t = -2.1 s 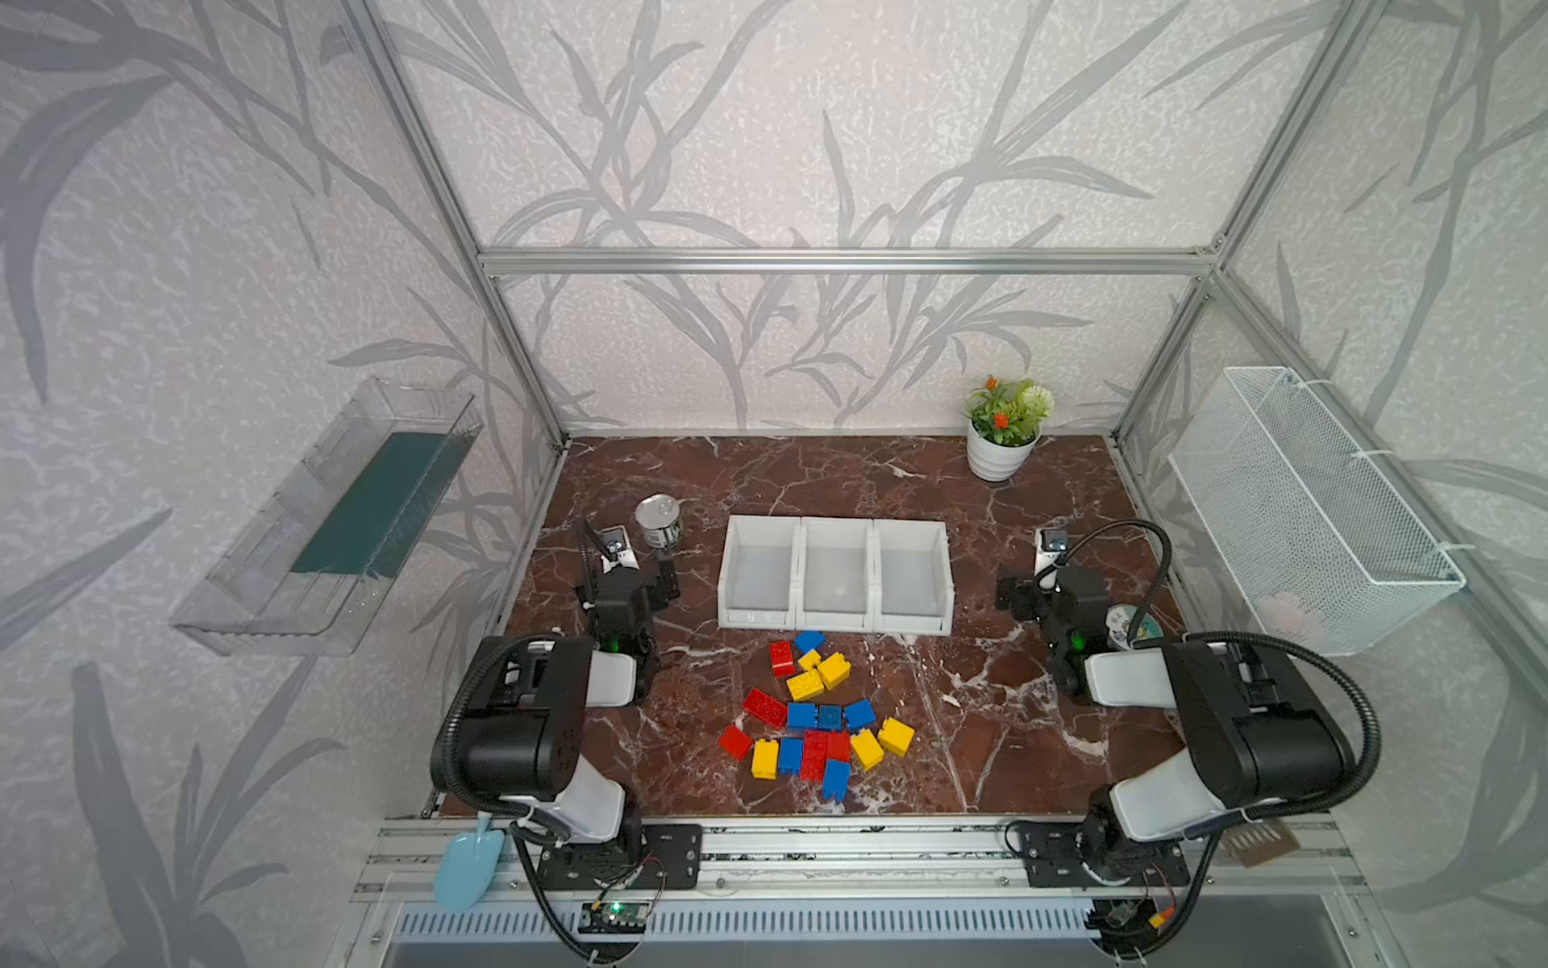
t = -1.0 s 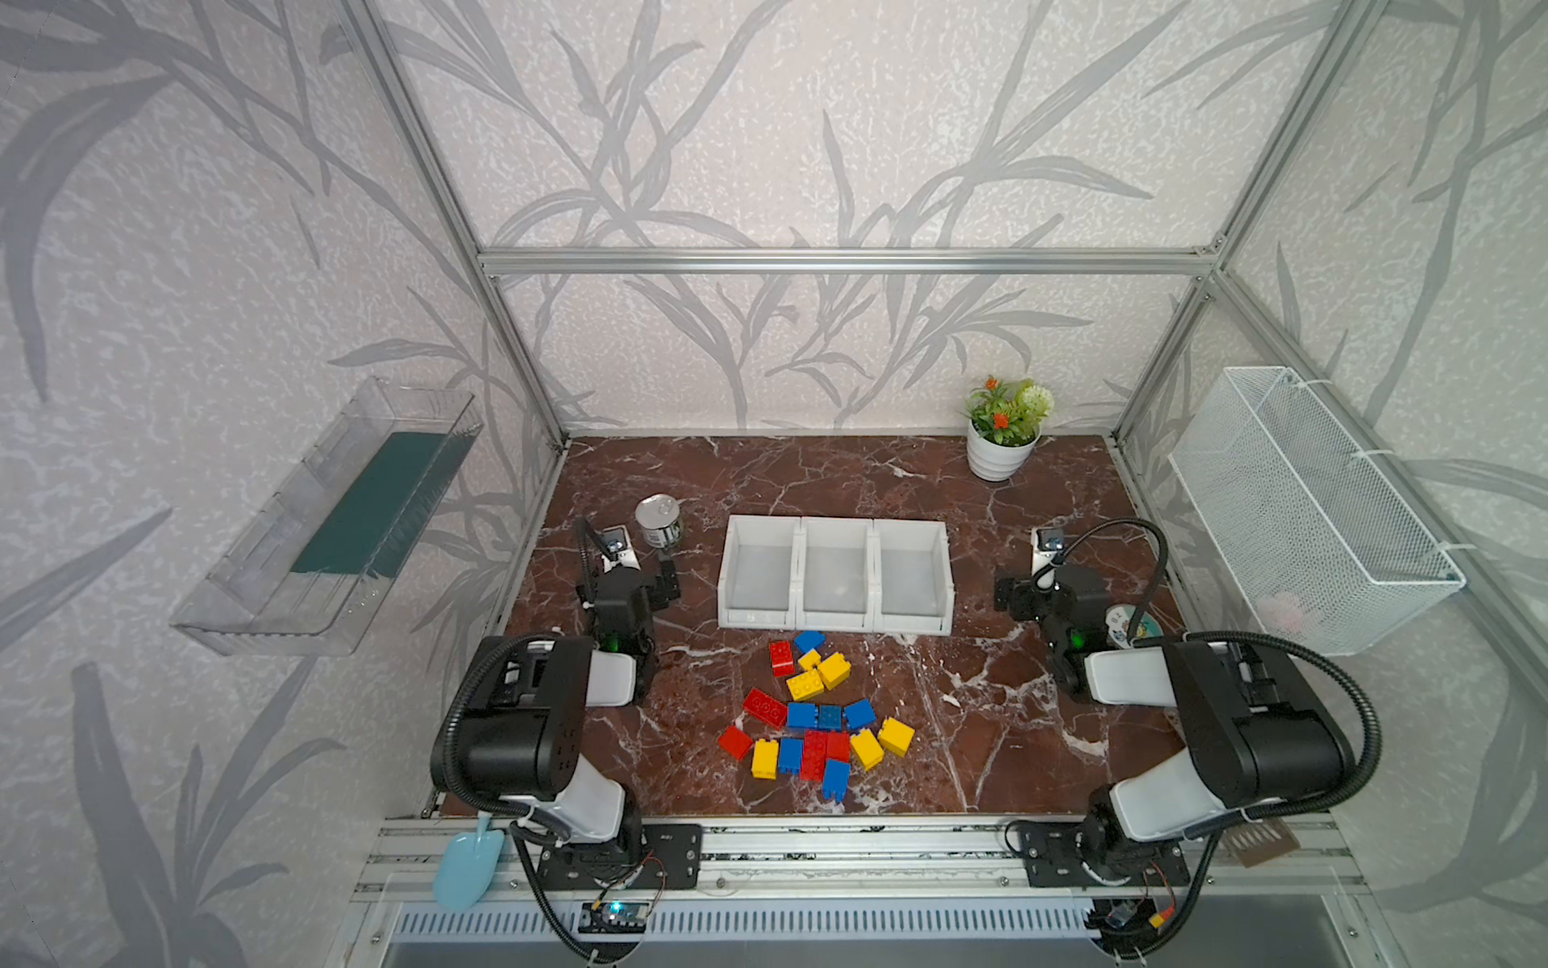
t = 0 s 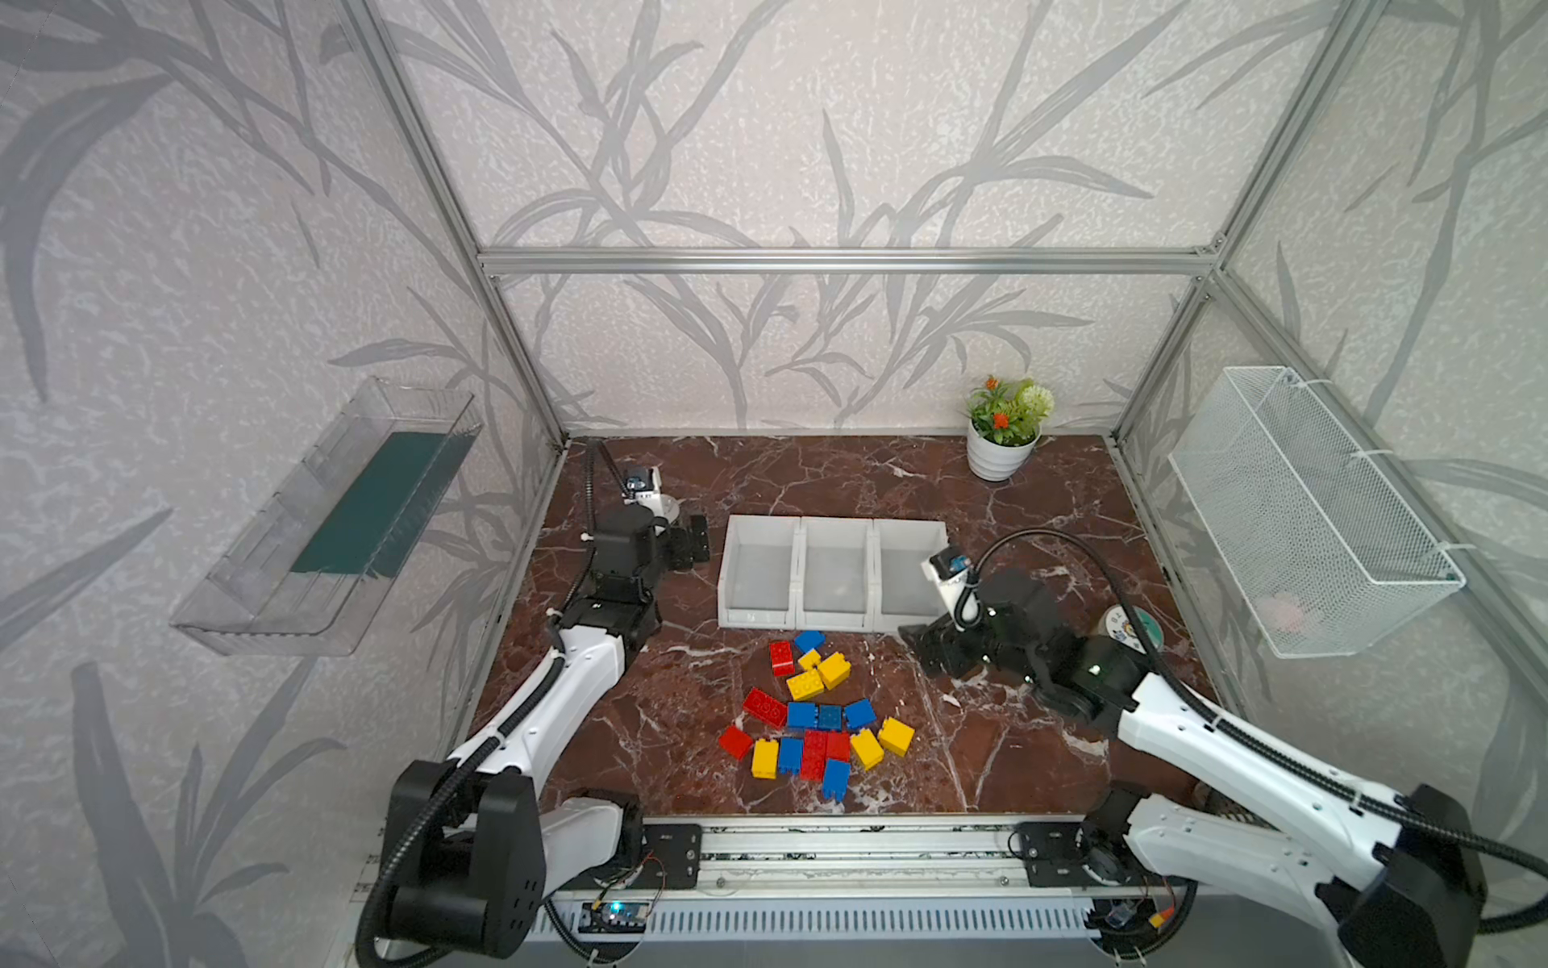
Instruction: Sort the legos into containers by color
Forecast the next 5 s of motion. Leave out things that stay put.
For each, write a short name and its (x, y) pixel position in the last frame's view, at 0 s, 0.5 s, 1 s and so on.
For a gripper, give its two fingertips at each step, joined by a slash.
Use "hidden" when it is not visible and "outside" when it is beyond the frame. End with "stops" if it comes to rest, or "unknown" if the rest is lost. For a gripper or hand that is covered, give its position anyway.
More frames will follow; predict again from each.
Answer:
yellow lego brick: (895, 733) (895, 733) (895, 728) (897, 710) (918, 586) (900, 596) stops
robot's left gripper: (639, 516)/(701, 513) (666, 532)/(724, 528) (667, 539)/(725, 535) (670, 546)/(728, 542) (672, 552)/(730, 549) (683, 577)/(741, 577) (722, 612)/(774, 623) (764, 659)/(812, 671) (782, 691)/(820, 701) (784, 710)/(819, 719) (796, 706)/(827, 714)
robot's right gripper: (901, 632)/(946, 601) (896, 740)/(927, 711) (892, 749)/(918, 723) (898, 733)/(914, 719) (911, 597)/(929, 589) (891, 580)/(914, 571) (891, 574)/(920, 565) (905, 584)/(934, 576) (916, 588)/(946, 581) stops

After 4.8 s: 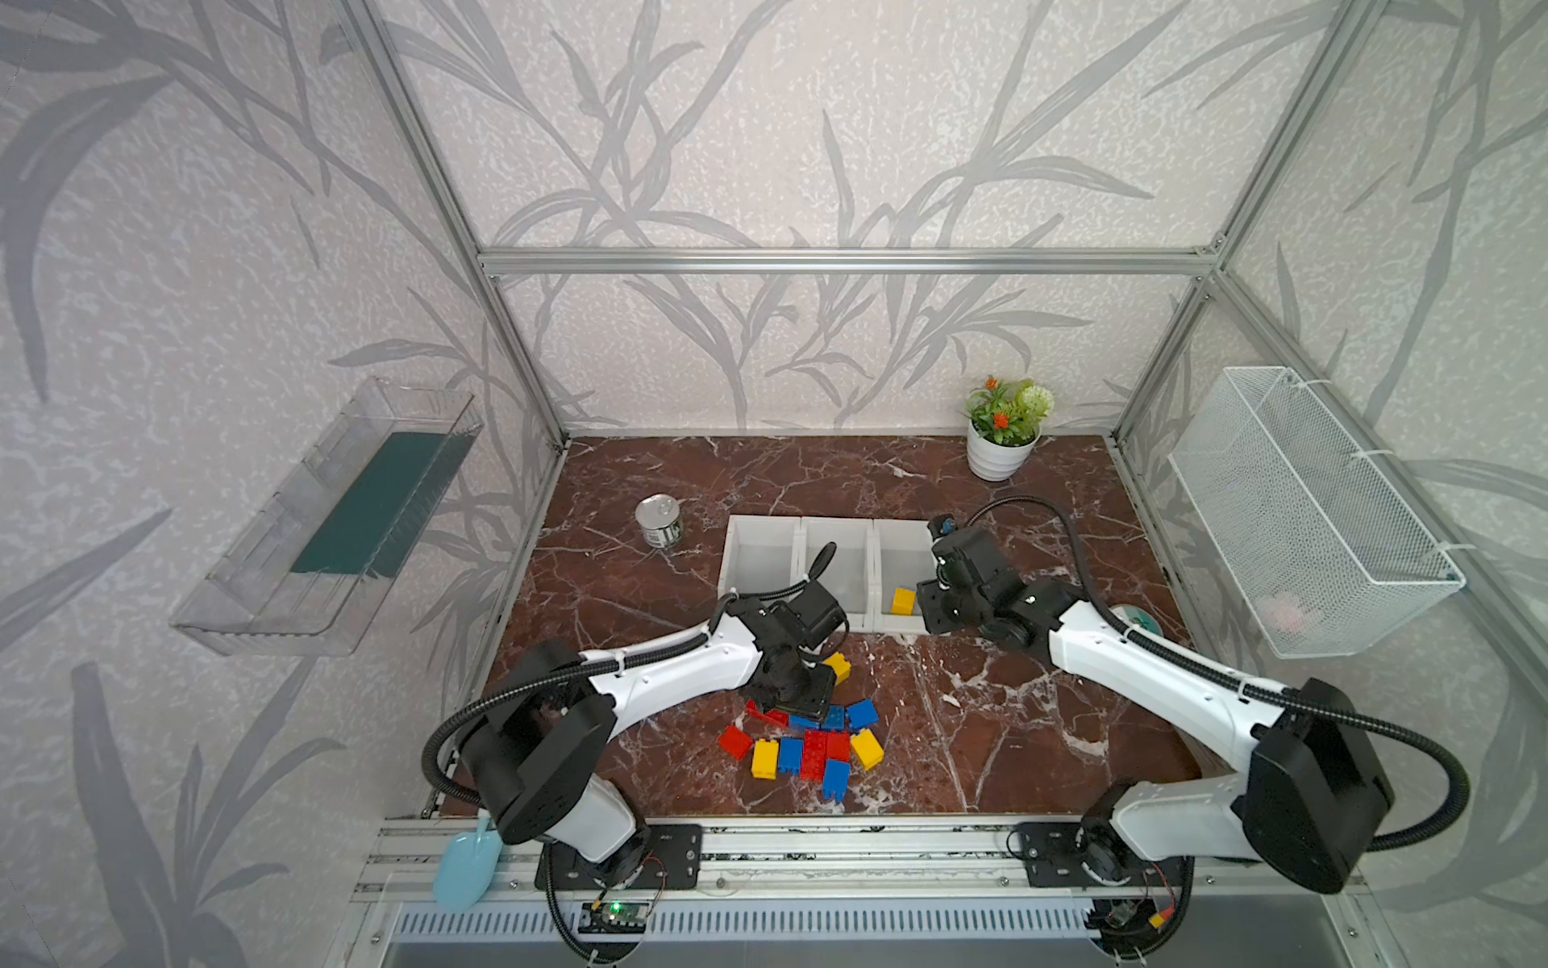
blue lego brick: (803, 716) (806, 717) (809, 718) (810, 719) (812, 713) hidden hidden (847, 588) stops
robot's left gripper: (794, 705)/(827, 714) (799, 709)/(828, 718) (800, 703)/(826, 713) (800, 705)/(833, 719) (801, 708)/(825, 718) (811, 607)/(835, 616) (818, 564)/(847, 575) (819, 555)/(855, 568) (795, 562)/(834, 575) (741, 648)/(784, 653) (749, 690)/(790, 688)

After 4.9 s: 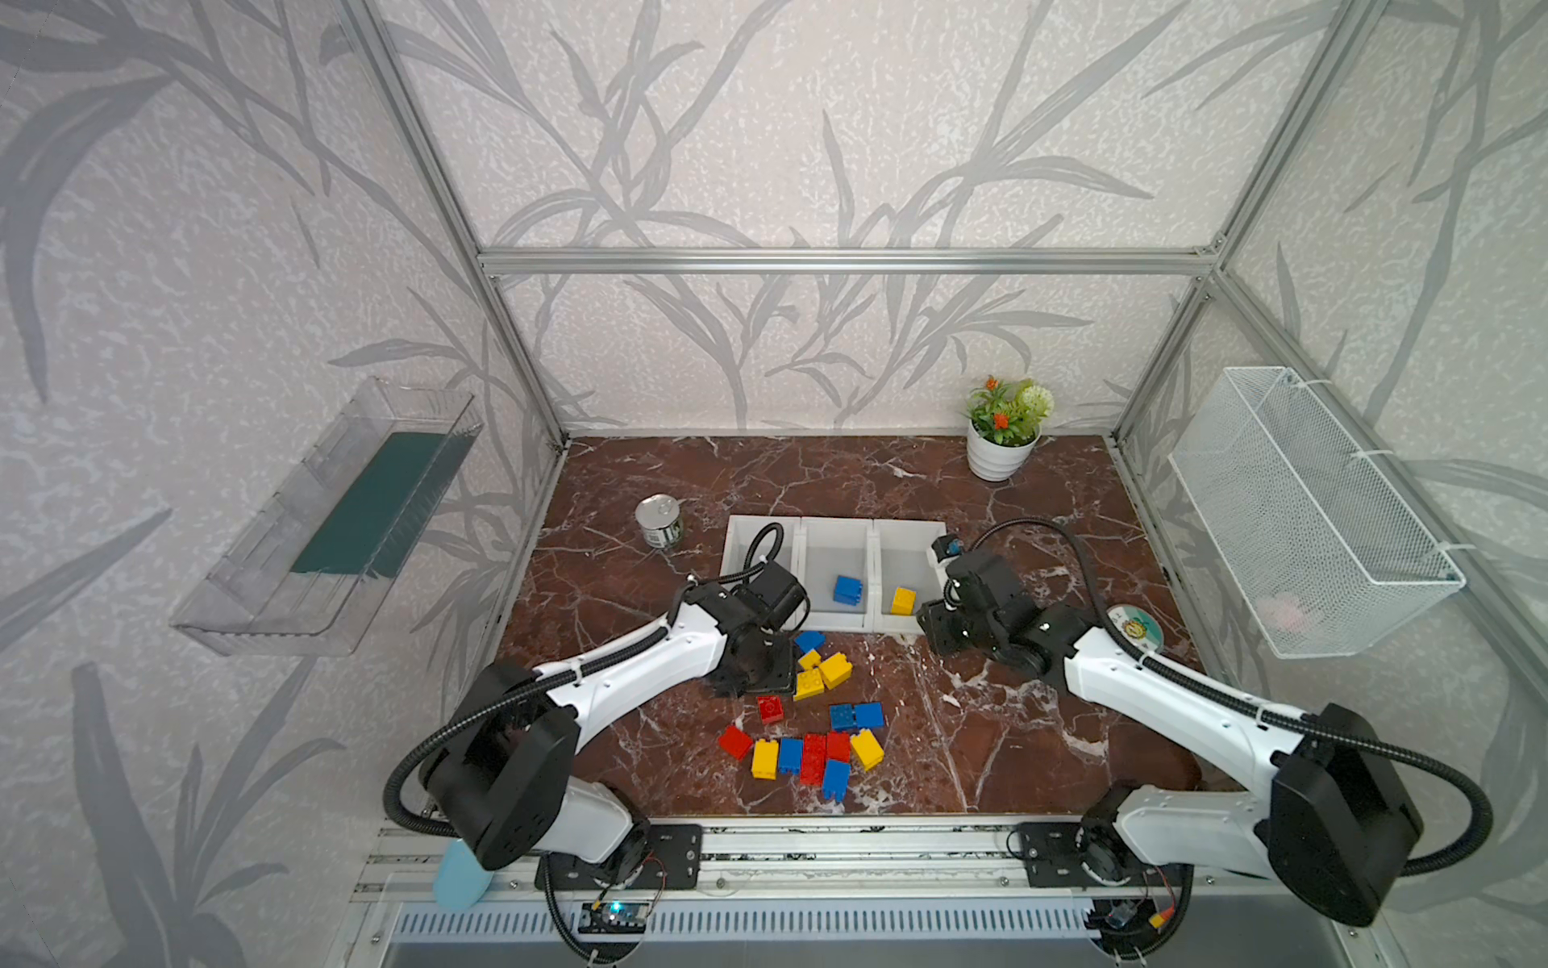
long red lego brick: (769, 699) (769, 699) (762, 692) hidden hidden (769, 581) stops
robot's left gripper: (747, 688)/(788, 686) (750, 697)/(786, 696) (758, 699)/(776, 699) (748, 612)/(765, 610) (757, 561)/(773, 561) stops
robot's right gripper: (919, 617)/(944, 610) (922, 626)/(947, 619) (923, 625)/(946, 620) (920, 615)/(943, 609) (923, 619)/(946, 612) (926, 615)/(950, 608) (925, 615)/(948, 608) (884, 634)/(909, 623) (825, 661)/(857, 638) (817, 676)/(842, 658) (826, 670)/(846, 655)

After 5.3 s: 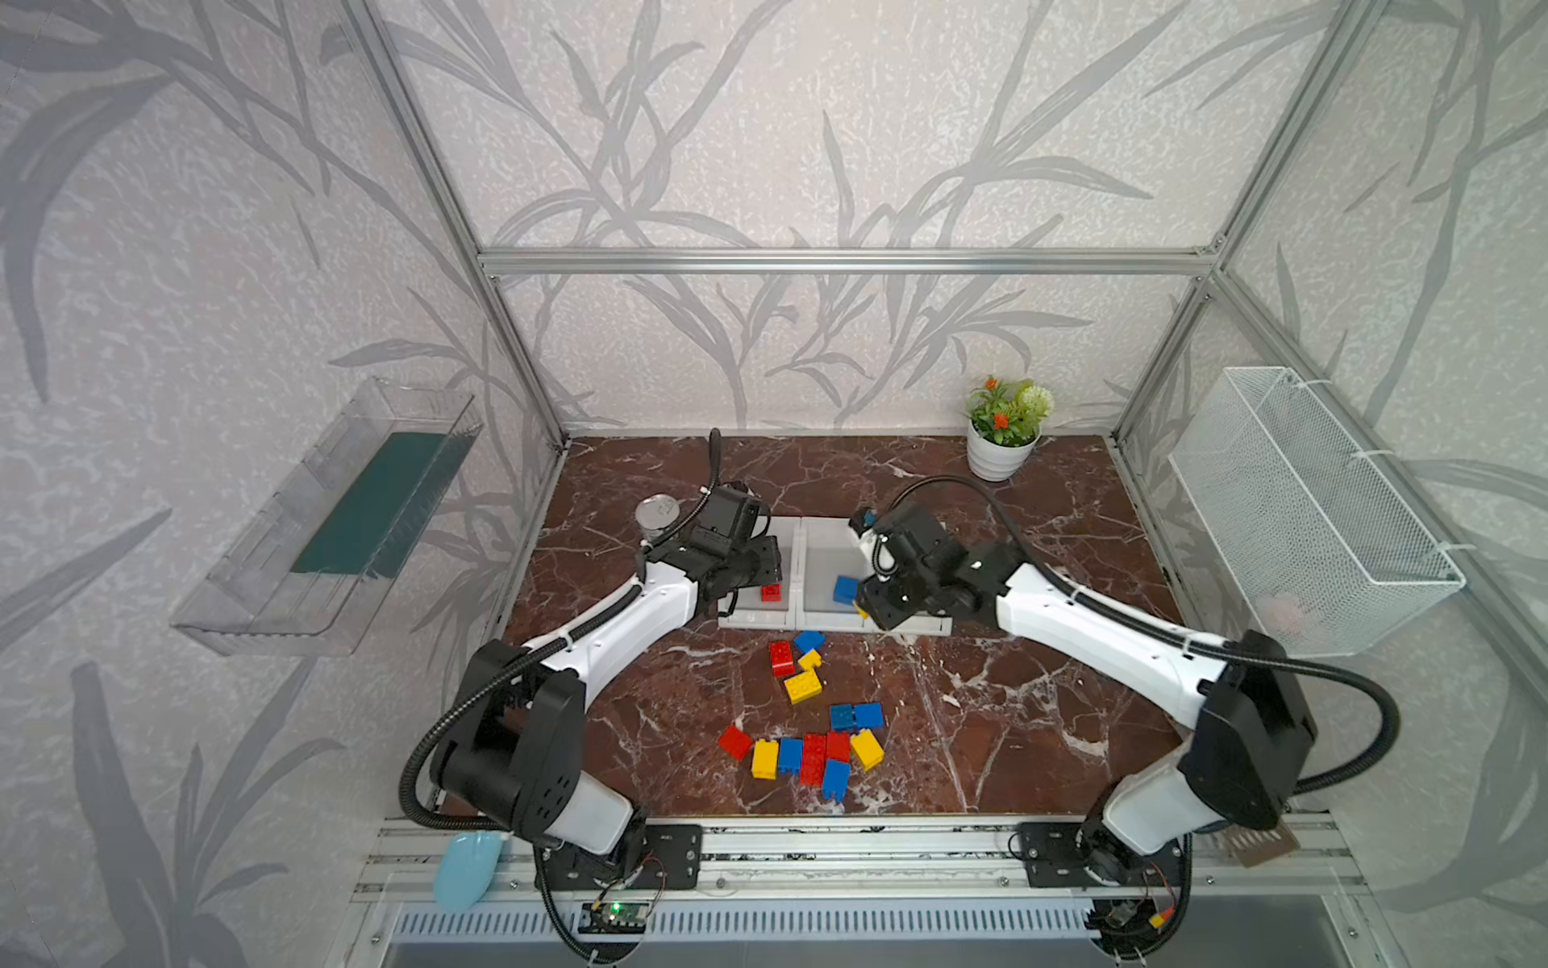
yellow lego brick: (871, 607) hidden hidden hidden (907, 564) stops
robot's left gripper: (748, 561)/(778, 557) (748, 562)/(777, 558) (744, 566)/(774, 561) (741, 568)/(771, 564) (742, 575)/(772, 580) (753, 633)/(786, 643) (739, 715)/(776, 723) (750, 741)/(786, 748) (751, 749)/(783, 755) (754, 750)/(774, 755) (817, 600)/(835, 606)
robot's right gripper: (860, 601)/(881, 587) (907, 564)/(930, 556) (900, 569)/(932, 558) (899, 563)/(932, 553) (908, 569)/(941, 560) (909, 593)/(942, 581) (907, 623)/(938, 609) (907, 627)/(937, 613) (908, 627)/(937, 614) (908, 627)/(935, 616) (933, 595)/(961, 587)

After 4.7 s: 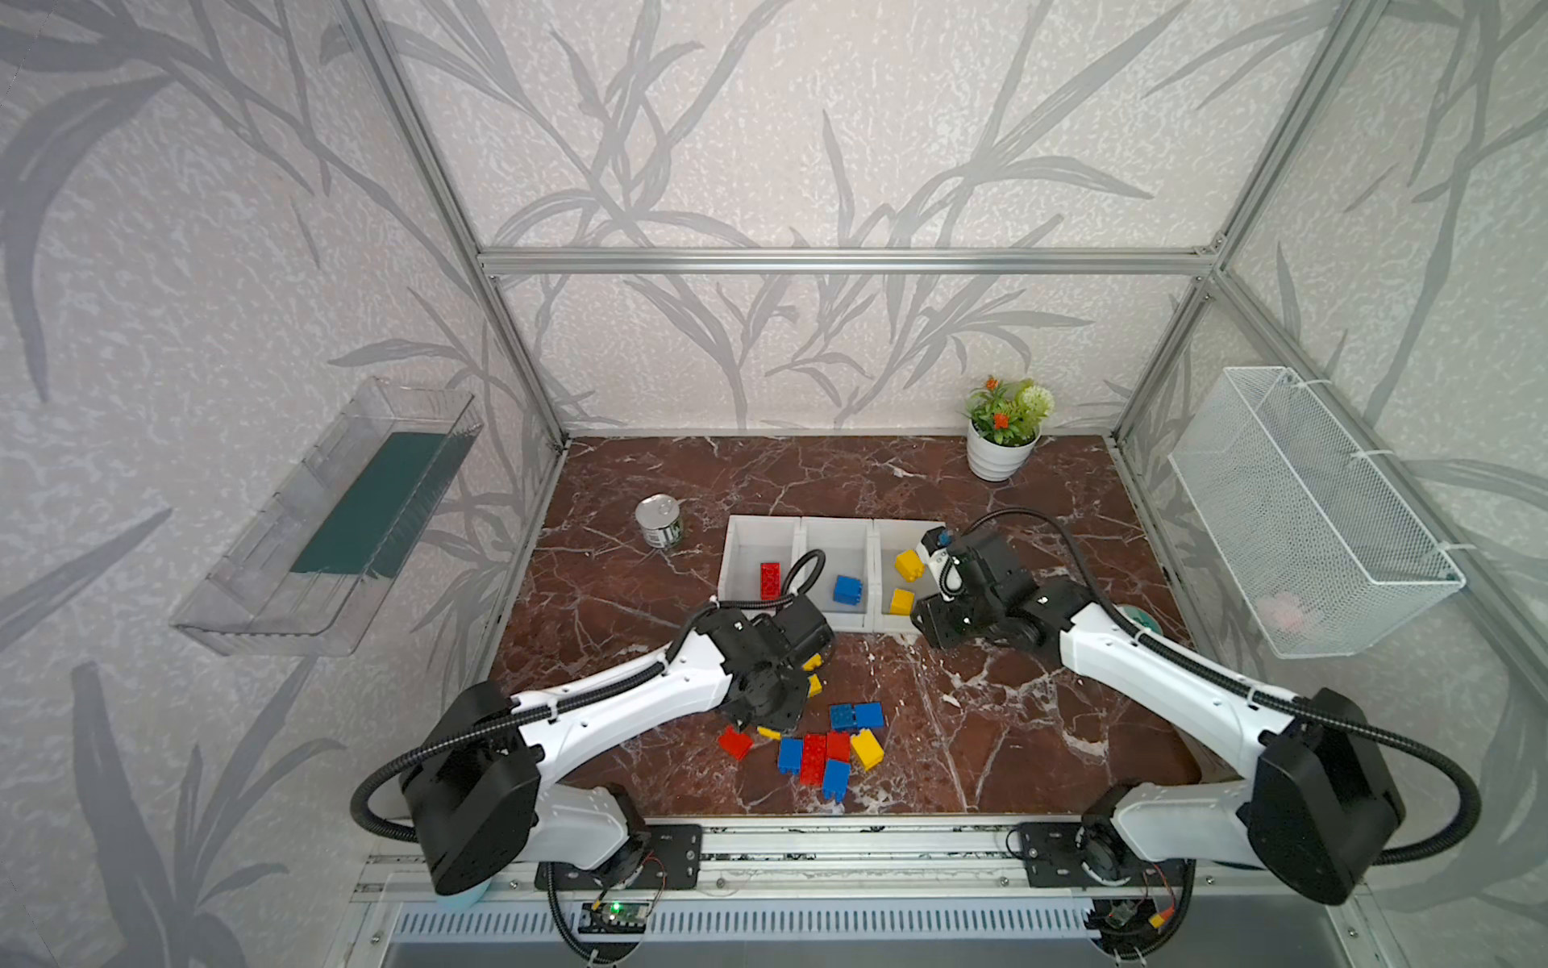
yellow lego brick: (772, 721) hidden hidden hidden (914, 557) stops
robot's left gripper: (767, 711)/(786, 717) (855, 564)/(872, 570) (907, 544)/(923, 551) (900, 552)/(931, 566) (828, 513)/(864, 521) (717, 516)/(755, 511) (708, 522)/(746, 514) (710, 523)/(748, 515) (711, 531)/(748, 523) (711, 534)/(748, 526) (696, 535)/(734, 526)
robot's right gripper: (912, 620)/(938, 610) (958, 581)/(988, 577) (989, 572)/(1021, 570) (986, 573)/(1019, 571) (918, 616)/(945, 599) (825, 715)/(838, 675) (804, 778)/(810, 724) (803, 785)/(810, 729) (805, 793)/(814, 737) (801, 779)/(810, 734) (791, 737)/(802, 694)

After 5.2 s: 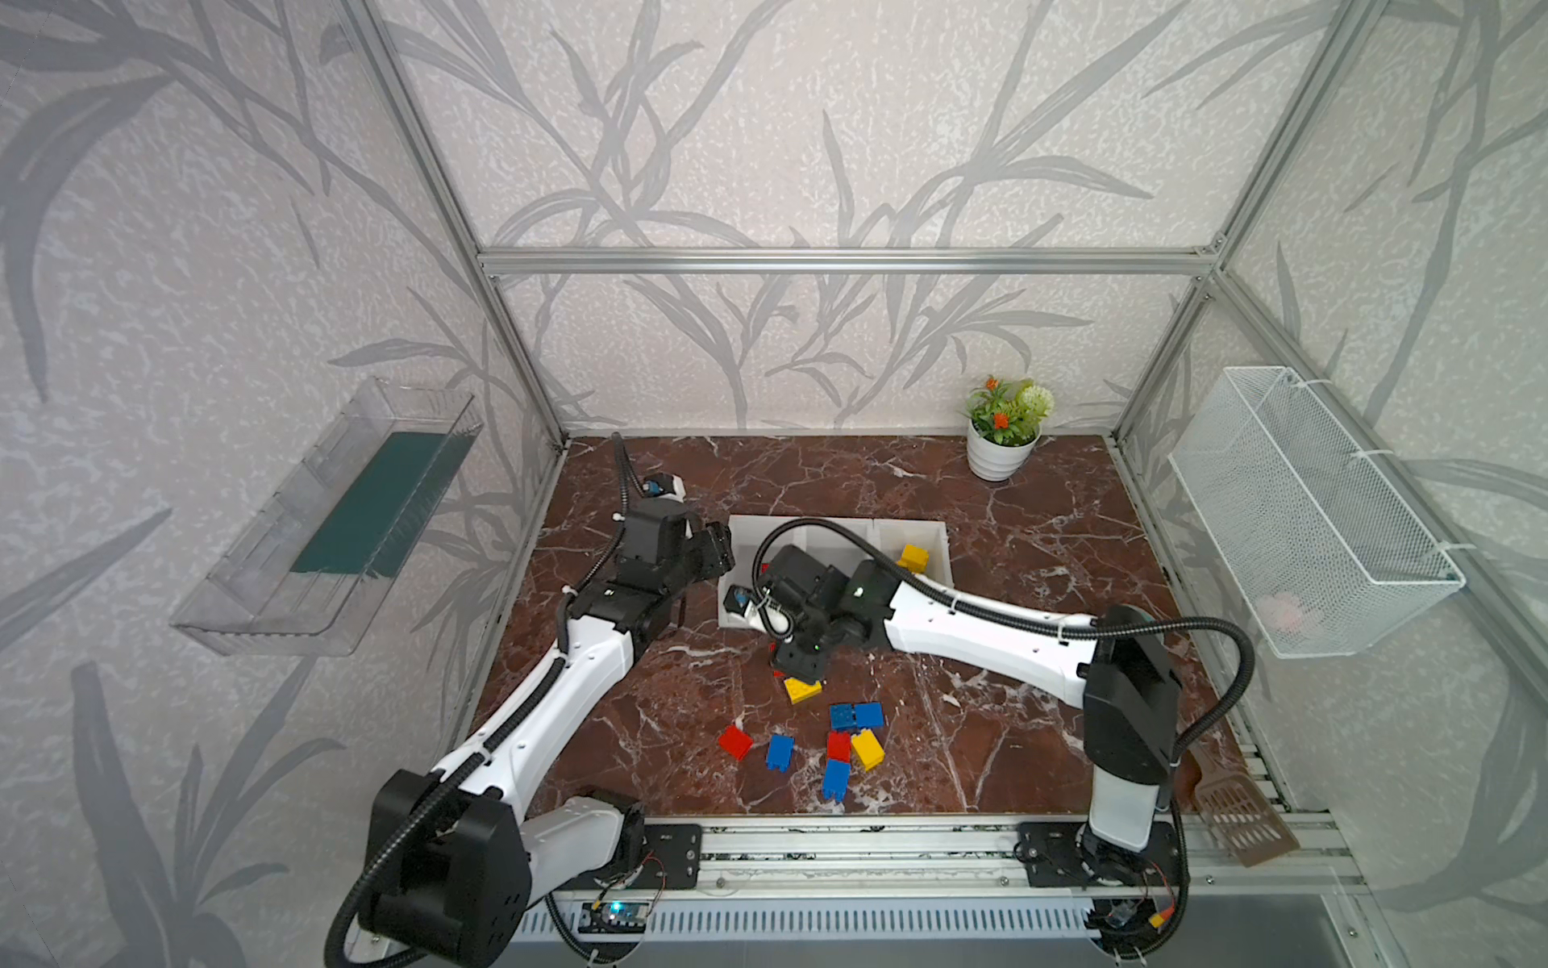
robot's left gripper: (688, 541)/(726, 531) (667, 570)/(706, 556) (665, 580)/(704, 565) (671, 587)/(710, 573) (703, 594)/(740, 586) (778, 600)/(812, 614) (834, 638)/(858, 671) (862, 705)/(887, 740) (862, 739)/(888, 775) (867, 743)/(884, 767) (885, 662)/(904, 681)
robot's right gripper: (780, 664)/(795, 624) (752, 563)/(772, 531) (739, 564)/(764, 530) (753, 538)/(783, 508) (824, 537)/(862, 513) (922, 555)/(968, 546) (962, 580)/(1011, 578) (976, 592)/(1025, 590) (986, 605)/(1035, 601) (991, 606)/(1034, 603) (999, 605)/(1039, 603)

